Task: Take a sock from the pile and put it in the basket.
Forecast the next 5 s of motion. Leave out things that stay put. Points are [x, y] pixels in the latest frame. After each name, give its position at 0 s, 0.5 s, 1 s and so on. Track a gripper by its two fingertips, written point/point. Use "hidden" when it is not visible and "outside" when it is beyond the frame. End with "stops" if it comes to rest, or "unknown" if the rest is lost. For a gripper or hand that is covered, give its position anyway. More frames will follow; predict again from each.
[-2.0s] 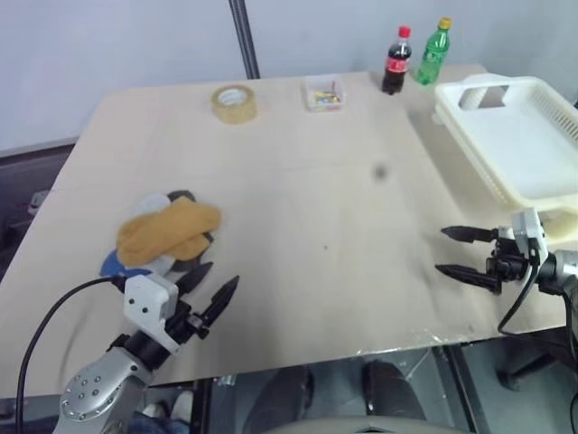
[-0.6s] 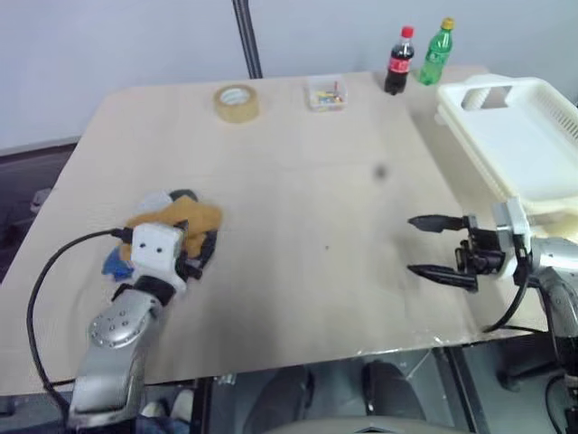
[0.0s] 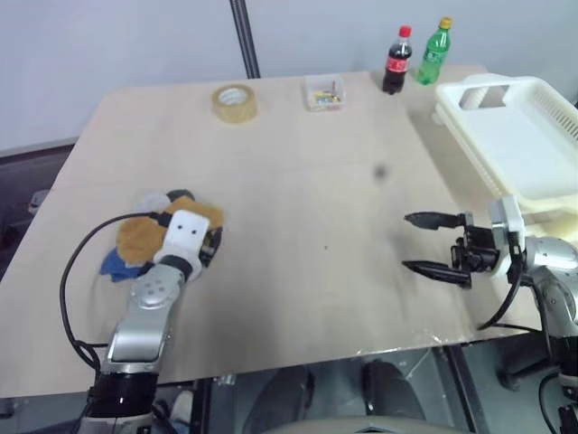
mustard yellow sock: [168, 230] [168, 228] [154, 233] [140, 238] [137, 240] [143, 238] [146, 237] [145, 237] [148, 232] [188, 220] [227, 212]
mustard yellow sock: [165, 237] [163, 236] [148, 241] [134, 247] [131, 248] [137, 247] [140, 246] [139, 245] [141, 240] [183, 227] [223, 217]
light gray sock: [153, 232] [151, 231] [137, 237] [123, 243] [120, 245] [126, 244] stops
blue sock: [148, 243] [146, 242] [132, 249] [118, 256] [115, 258] [121, 256] [124, 255] [123, 256] [125, 255] [131, 254] [127, 258]
dark gray sock: [186, 230] [183, 228] [169, 232] [155, 237] [152, 238] [158, 237] [161, 235] stops
left gripper: [191, 220]/[221, 227] [192, 225]/[200, 228] [179, 229]/[186, 232] [166, 233]/[173, 236] [162, 233]/[175, 236] [166, 227]/[192, 232] [168, 221]/[200, 228] [172, 222]/[194, 228] [181, 216]/[188, 218] [219, 203]/[226, 206] [254, 200]/[265, 204]
right gripper: [404, 217]/[402, 263] [403, 219]/[400, 265] [402, 220]/[399, 266] [401, 220]/[397, 266] [400, 221]/[396, 267] [399, 223]/[395, 268] [398, 224]/[394, 269] stops

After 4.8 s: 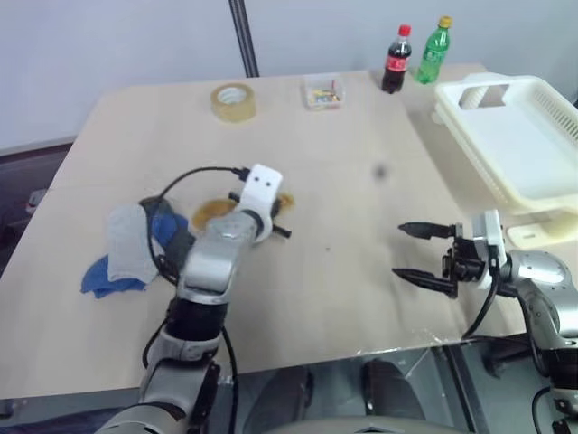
mustard yellow sock: [243, 212] [204, 212] [188, 212] [186, 211] [191, 207] [227, 202] [292, 212] [325, 218] [323, 220] [319, 222] [325, 243]
mustard yellow sock: [238, 217] [200, 216] [184, 216] [183, 216] [189, 214] [193, 213] [196, 212] [197, 212] [193, 214] stops
light gray sock: [132, 244] [120, 249] [113, 251] [112, 251] [112, 251] [112, 251] [113, 251] [114, 251] [110, 254] stops
blue sock: [132, 256] [120, 261] [114, 264] [113, 264] [113, 264] [113, 264] [114, 263] [115, 263] [111, 266] stops
dark gray sock: [169, 233] [153, 236] [146, 238] [145, 239] [145, 239] [145, 239] [146, 238] [147, 238] [143, 240] stops
left gripper: [272, 201]/[279, 203] [228, 199]/[245, 204] [210, 194]/[239, 201] [214, 195]/[232, 200] [223, 189]/[230, 192] [258, 182]/[265, 185] [323, 199]/[329, 202] [353, 205]/[374, 210] [321, 209]/[346, 217] [282, 217]/[304, 226] [286, 236]/[307, 249]
right gripper: [397, 227]/[391, 269] [401, 230]/[392, 273] [402, 231]/[393, 273] [402, 231]/[393, 273] [401, 231]/[392, 274] [402, 231]/[392, 273] [402, 229]/[392, 272] [404, 229]/[393, 271] [385, 221]/[369, 250] [359, 211]/[339, 225] [362, 241]/[352, 247]

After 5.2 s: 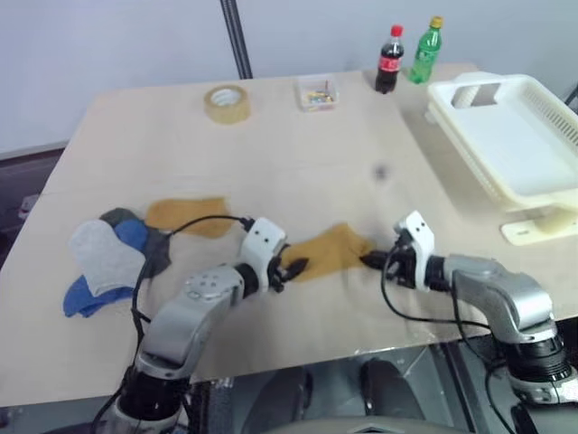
mustard yellow sock: [327, 253] [331, 258] [328, 258] [330, 258] [333, 258] [330, 258] [326, 257] [321, 257] [316, 257] stops
mustard yellow sock: [191, 216] [193, 214] [192, 214] [203, 209] [252, 191] [323, 177] [310, 175] [304, 173] [305, 175] [316, 184] [318, 186]
light gray sock: [107, 257] [110, 255] [108, 255] [113, 252] [117, 248] [112, 252] [105, 257] [96, 263] [90, 267] [85, 272] [89, 269]
blue sock: [107, 269] [111, 267] [109, 268] [113, 264] [118, 259] [113, 264] [107, 269] [98, 275] [92, 279] [86, 283] [91, 281]
dark gray sock: [140, 242] [143, 241] [142, 241] [146, 238] [150, 236] [144, 239] [138, 242] [130, 246] [123, 250] [118, 254] [123, 252]
left gripper: [287, 245]/[308, 259] [274, 237]/[296, 247] [219, 201]/[250, 207] [218, 217]/[243, 222] [273, 202]/[279, 205] [344, 191]/[350, 193] [341, 153]/[363, 152] [286, 176]/[293, 177] [281, 173]/[287, 175] [276, 175]/[281, 177] [284, 182]/[288, 184]
right gripper: [364, 255]/[359, 259] [378, 258]/[362, 275] [389, 216]/[377, 239] [388, 209]/[376, 233] [387, 200]/[375, 224] [401, 187]/[387, 209] [403, 182]/[385, 195] [343, 183]/[331, 188] [328, 188]/[320, 190] [345, 196]/[340, 199] [344, 200]/[340, 203]

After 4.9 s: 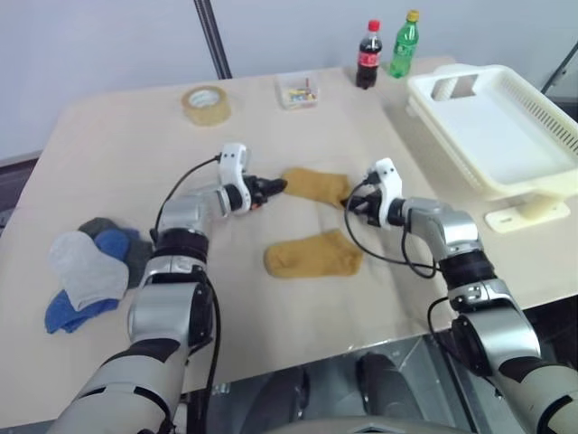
mustard yellow sock: [315, 256] [317, 256] [318, 257] [325, 257] [331, 256] [331, 256] [331, 256] [332, 256] [338, 256] [349, 256] [353, 257]
mustard yellow sock: [318, 186] [316, 186] [323, 204] [326, 245] [330, 253] [331, 253] [331, 254] [331, 254] [337, 253] [349, 252] [353, 253]
light gray sock: [88, 269] [92, 268] [95, 266] [110, 256] [116, 252] stops
blue sock: [90, 281] [94, 278] [97, 278] [112, 268] [118, 264] stops
dark gray sock: [122, 252] [126, 250] [128, 251] [143, 242] [148, 239] stops
left gripper: [284, 181]/[288, 183] [284, 184]/[287, 187] [291, 207]/[294, 209] [286, 251]/[290, 253] [288, 266]/[294, 268] [279, 266]/[298, 267] [290, 247]/[301, 249] [313, 248]/[316, 251] [322, 243]/[324, 246] [332, 234]/[335, 238] [344, 232]/[347, 236]
right gripper: [344, 200]/[340, 203] [343, 201]/[340, 203] [353, 204]/[349, 207] [364, 244]/[361, 247] [387, 237]/[371, 254] [355, 232]/[343, 261] [345, 233]/[334, 262] [343, 234]/[333, 263] [348, 232]/[337, 261] [367, 223]/[355, 253] [368, 223]/[354, 251]

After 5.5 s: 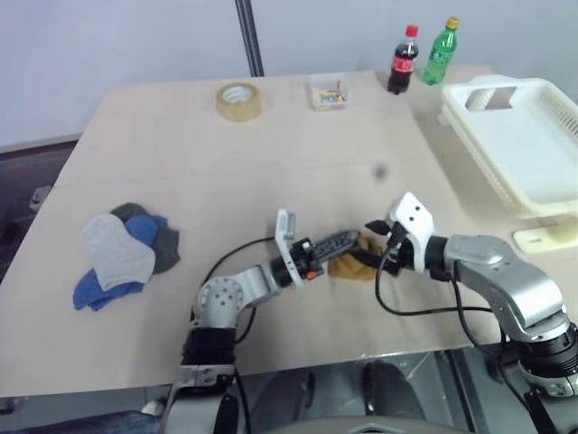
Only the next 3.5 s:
mustard yellow sock: [355, 258] [354, 259] [353, 260] [361, 262] [449, 156] [510, 137] [529, 153] [529, 157]
mustard yellow sock: [355, 255] [354, 256] [353, 257] [361, 259] [449, 153] [510, 134] [529, 150] [529, 154]
left gripper: [357, 231]/[359, 235] [346, 235]/[353, 245] [334, 239]/[346, 257] [326, 239]/[343, 265] [358, 190]/[379, 218] [356, 184]/[379, 212] [356, 176]/[380, 203] [365, 176]/[388, 206]
right gripper: [364, 225]/[349, 251] [368, 239]/[355, 257] [362, 251]/[354, 260] [366, 260]/[362, 263] [449, 152]/[445, 156] [513, 134]/[509, 137] [533, 148]/[529, 152] [528, 135]/[530, 141]

